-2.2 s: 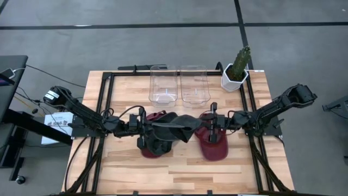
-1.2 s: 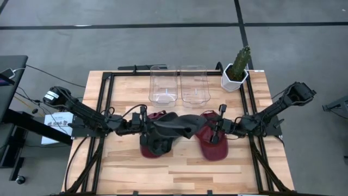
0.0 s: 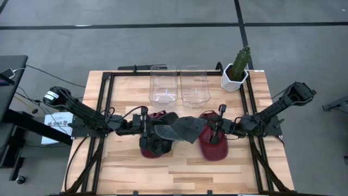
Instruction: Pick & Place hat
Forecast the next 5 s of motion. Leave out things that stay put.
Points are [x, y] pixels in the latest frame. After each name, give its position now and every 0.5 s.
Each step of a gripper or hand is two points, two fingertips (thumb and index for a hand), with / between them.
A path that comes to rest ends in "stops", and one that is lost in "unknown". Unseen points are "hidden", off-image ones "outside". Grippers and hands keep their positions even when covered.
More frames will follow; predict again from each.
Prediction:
black baseball cap: [182, 128] [182, 125] [182, 125] [183, 124] [184, 125] [190, 125] [197, 123] [204, 104] [202, 90] [200, 88] [197, 87]
robot's right gripper: [200, 118]/[200, 118] [199, 115]/[199, 115] [198, 115]/[198, 115] [198, 116]/[198, 115] [199, 115]/[199, 114] [203, 115]/[203, 115] [207, 113]/[207, 113] [213, 93]/[213, 93] [211, 80]/[211, 80] [208, 76]/[208, 76] [200, 73]/[200, 73]

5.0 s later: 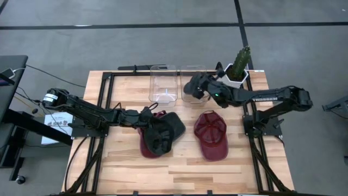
black baseball cap: [197, 87] [198, 87] [197, 85] [197, 82] [196, 77] [196, 72] [195, 68] [196, 71] [198, 79] [194, 82] [193, 77]
operator's hand: outside outside outside outside outside [214, 193]/[218, 188] [212, 192]/[216, 187] outside outside outside [208, 191]/[211, 184]
robot's right gripper: [200, 73]/[200, 73] [194, 77]/[195, 77] [196, 77]/[196, 77] [196, 67]/[196, 67] [193, 61]/[193, 61] [195, 61]/[195, 61] [193, 57]/[193, 56] [196, 62]/[196, 62] [196, 72]/[196, 72] [194, 75]/[194, 74] [192, 65]/[192, 65]

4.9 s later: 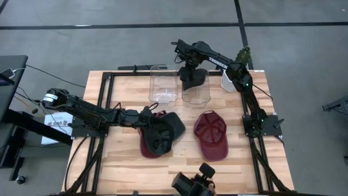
black baseball cap: [193, 77] [195, 75] [196, 73] [196, 73] stops
operator's hand: [208, 191]/[211, 185] [208, 189]/[212, 181] [208, 186]/[212, 177] [208, 185]/[212, 175] [210, 186]/[214, 176] [216, 191]/[219, 184] outside outside [214, 192]/[217, 186] [209, 193]/[212, 187] outside
robot's right gripper: [192, 66]/[192, 66] [195, 61]/[195, 61] [196, 60]/[197, 59] [194, 60]/[196, 57] [195, 58]/[197, 55] [198, 54]/[200, 52] [194, 69]/[194, 69] [194, 72]/[194, 72] [203, 58]/[203, 58] [191, 65]/[191, 65] [191, 65]/[191, 65]

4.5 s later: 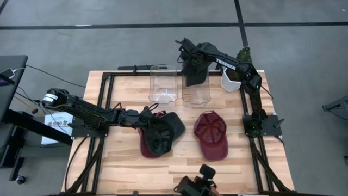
black baseball cap: [163, 133] [163, 133] [163, 133] [163, 133] [163, 133] [163, 133] [163, 133] [163, 133] [159, 124] [158, 139] [164, 134]
robot's left gripper: [163, 121]/[163, 127] [163, 121]/[163, 127] [163, 121]/[163, 127] [162, 121]/[163, 127] [162, 121]/[163, 127] [162, 121]/[163, 127] [163, 121]/[163, 127] [164, 119]/[165, 125] [165, 114]/[166, 120] stops
robot's right gripper: [191, 65]/[191, 65] [191, 65]/[191, 65] [181, 70]/[181, 70] [188, 59]/[188, 59] [181, 54]/[181, 54] [179, 100]/[179, 100] [183, 133]/[183, 132] [182, 138]/[181, 131] [178, 129]/[178, 128] [182, 141]/[182, 141] [190, 151]/[190, 151]

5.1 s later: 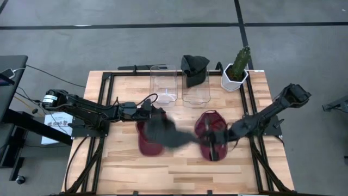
black baseball cap: [166, 132] [184, 127] [202, 123] [213, 122] [203, 127] [182, 131] [173, 123] [172, 124] [172, 124] [171, 122] [172, 127]
robot's left gripper: [165, 113]/[166, 119] [165, 113]/[166, 119] [165, 113]/[166, 119] [165, 113]/[166, 119] [165, 113]/[166, 119] [166, 113]/[166, 119] [166, 118]/[166, 125] [153, 146]/[149, 153] [154, 127]/[154, 134] [154, 126]/[155, 133] [157, 126]/[157, 133]
robot's right gripper: [191, 140]/[191, 140] [209, 110]/[209, 110] [215, 120]/[215, 120] [214, 121]/[214, 121] [208, 123]/[208, 122] [195, 131]/[195, 131] [191, 125]/[191, 125] [191, 126]/[191, 125] [191, 126]/[191, 126] [192, 125]/[192, 125] [193, 128]/[193, 128]

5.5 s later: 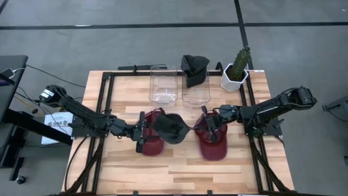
black baseball cap: [171, 128] [170, 130] [170, 130] [170, 129] [170, 130] [171, 137] [164, 156] [140, 171] [133, 174] stops
robot's left gripper: [160, 129]/[159, 136] [159, 136]/[157, 144] [162, 131]/[160, 139] [163, 131]/[163, 134] [163, 132]/[163, 133] [163, 133]/[163, 133] [153, 152]/[153, 152] [132, 166]/[132, 166] [126, 170]/[126, 170] [128, 170]/[128, 170] [129, 168]/[129, 168]
robot's right gripper: [193, 129]/[192, 129] [191, 130]/[191, 130] [191, 130]/[191, 130] [191, 130]/[191, 130] [191, 131]/[191, 129] [192, 135]/[191, 131] [192, 136]/[190, 130] [191, 134]/[189, 129] [176, 137]/[174, 131] [160, 148]/[158, 143] [158, 155]/[155, 151]

